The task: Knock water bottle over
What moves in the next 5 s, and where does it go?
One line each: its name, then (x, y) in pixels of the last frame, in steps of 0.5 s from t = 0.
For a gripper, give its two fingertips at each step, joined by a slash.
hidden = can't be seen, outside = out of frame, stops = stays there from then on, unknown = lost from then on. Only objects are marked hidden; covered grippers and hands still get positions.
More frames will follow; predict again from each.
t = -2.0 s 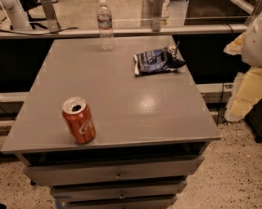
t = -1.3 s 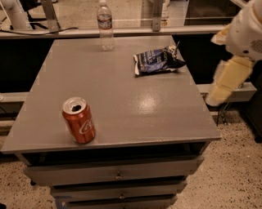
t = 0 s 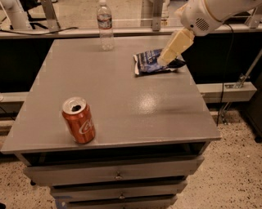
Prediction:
clear plastic water bottle: (105, 26) (105, 26) (105, 26) (105, 26) (105, 26) (105, 26) (105, 25) (110, 23) (115, 17) (120, 11) (123, 13)
robot gripper with yellow fingers: (160, 63)/(175, 13) (141, 53)/(159, 17) (122, 42)/(143, 21) (112, 36)/(131, 18) (102, 30)/(119, 16) (95, 25)/(109, 14) (95, 20)/(101, 16) (100, 16)/(105, 13) (105, 10)/(110, 7) (111, 4)/(115, 2) (111, 9)/(113, 1)

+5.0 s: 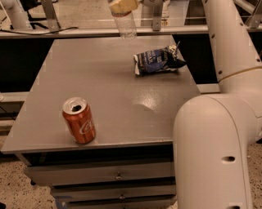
clear plastic water bottle: (123, 13) (118, 27) (108, 35) (95, 41) (87, 49) (85, 56) (84, 58) (88, 61) (92, 65) (93, 67) (94, 68)
robot gripper with yellow fingers: (111, 9)/(113, 1) (107, 28)/(106, 16) (99, 40)/(96, 25) (88, 47)/(84, 33) (81, 56)/(77, 42) (78, 63)/(76, 48) (77, 65)/(75, 50) (80, 70)/(78, 55) (84, 76)/(81, 60) (86, 77)/(82, 62) (87, 78)/(83, 63)

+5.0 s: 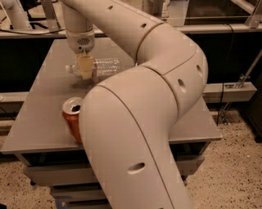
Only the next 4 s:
robot gripper with yellow fingers: (87, 78)/(83, 63) (88, 82)/(83, 61) (91, 87)/(81, 54) (91, 88)/(80, 49) (91, 88)/(80, 49) (94, 86)/(81, 45) (102, 78)/(83, 36) (121, 77)/(107, 19) (142, 79)/(138, 10)

